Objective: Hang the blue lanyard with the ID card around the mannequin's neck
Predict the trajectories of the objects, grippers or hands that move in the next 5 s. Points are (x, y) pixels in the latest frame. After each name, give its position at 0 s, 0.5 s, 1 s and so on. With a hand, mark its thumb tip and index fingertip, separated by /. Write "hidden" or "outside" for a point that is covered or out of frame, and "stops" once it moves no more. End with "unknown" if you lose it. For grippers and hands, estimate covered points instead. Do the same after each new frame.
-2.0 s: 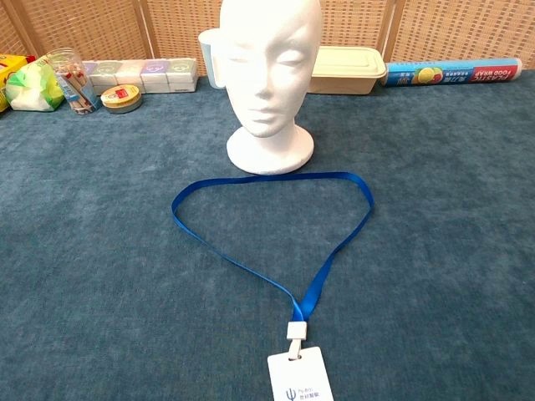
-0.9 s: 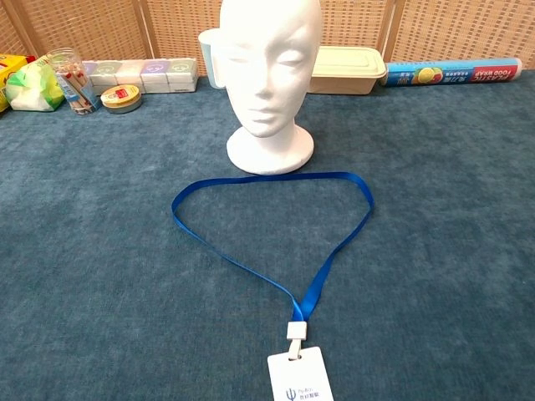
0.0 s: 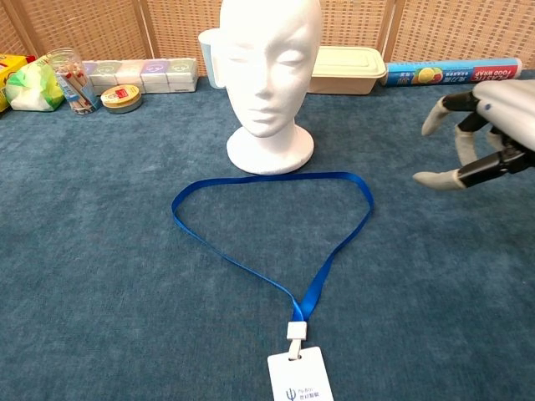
blue lanyard with ID card: (283, 288) (283, 288) (283, 288) (283, 288) (283, 288) (283, 288) (287, 286) (288, 286) (288, 286) (289, 285) (294, 282)
right robot hand: (415, 177)/(424, 133) (374, 193)/(387, 154) (355, 198)/(370, 164) (352, 199)/(369, 167) (355, 199)/(373, 169) (362, 201)/(381, 174) (373, 201)/(393, 181) (366, 196)/(387, 184) (367, 191)/(386, 187) (374, 189)/(387, 188) (382, 190)/(388, 187)

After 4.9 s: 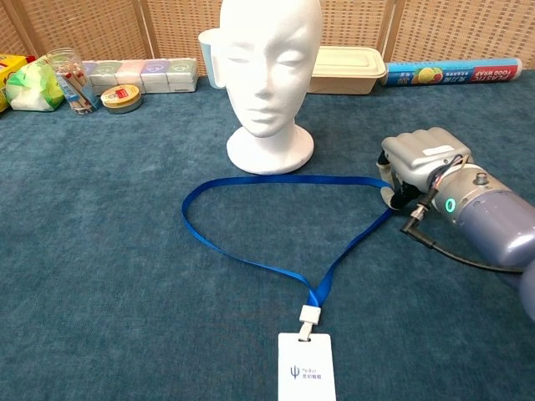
left robot hand: outside outside (27, 138)/(13, 107) (120, 159)/(109, 135) (160, 168)/(147, 157) (173, 179)/(160, 171) (186, 187)/(172, 182) (197, 192)/(183, 186) (198, 195)/(184, 190) stops
right robot hand: (384, 190)/(390, 187) (376, 191)/(382, 186) (369, 196)/(374, 190) (364, 199)/(369, 194) (365, 202)/(369, 197) (369, 206)/(373, 200) (373, 208)/(376, 201) (375, 208)/(378, 201) (377, 209)/(379, 203) stops

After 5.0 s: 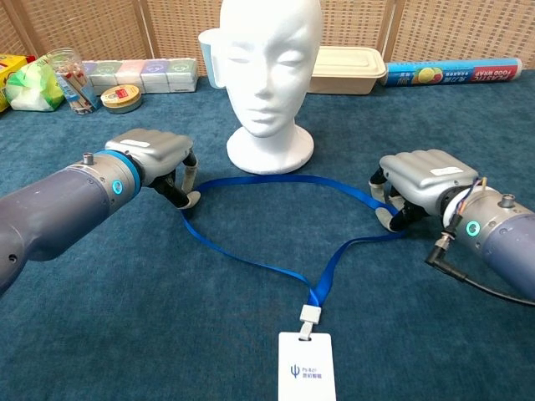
blue lanyard with ID card: (296, 282) (296, 282) (296, 282) (295, 282) (294, 277) (289, 253) (283, 150) (279, 75) (271, 59) (271, 60) (273, 67)
left robot hand: (198, 194)/(186, 191) (199, 196)/(186, 193) (196, 190)/(186, 191) (191, 181)/(183, 185) (184, 165)/(179, 171) (174, 114)/(168, 122) (155, 7)/(148, 12) outside outside outside outside
right robot hand: (379, 210)/(381, 204) (380, 211)/(382, 205) (380, 211)/(382, 205) (378, 211)/(380, 204) (371, 200)/(374, 193) (371, 140)/(373, 132) (386, 24)/(389, 13) outside outside outside outside

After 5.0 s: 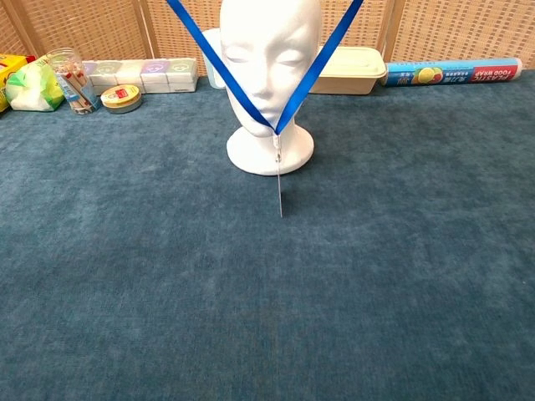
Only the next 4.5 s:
blue lanyard with ID card: (273, 67) (271, 79) (274, 96) (289, 121) (278, 154) (274, 167) stops
left robot hand: outside outside (171, 0)/(150, 1) (175, 1)/(127, 2) (162, 0)/(117, 1) (141, 0)/(96, 4) (82, 6)/(57, 21) outside outside outside
right robot hand: outside outside (354, 0)/(357, 0) (362, 1)/(372, 1) (364, 0)/(395, 6) outside outside outside outside outside

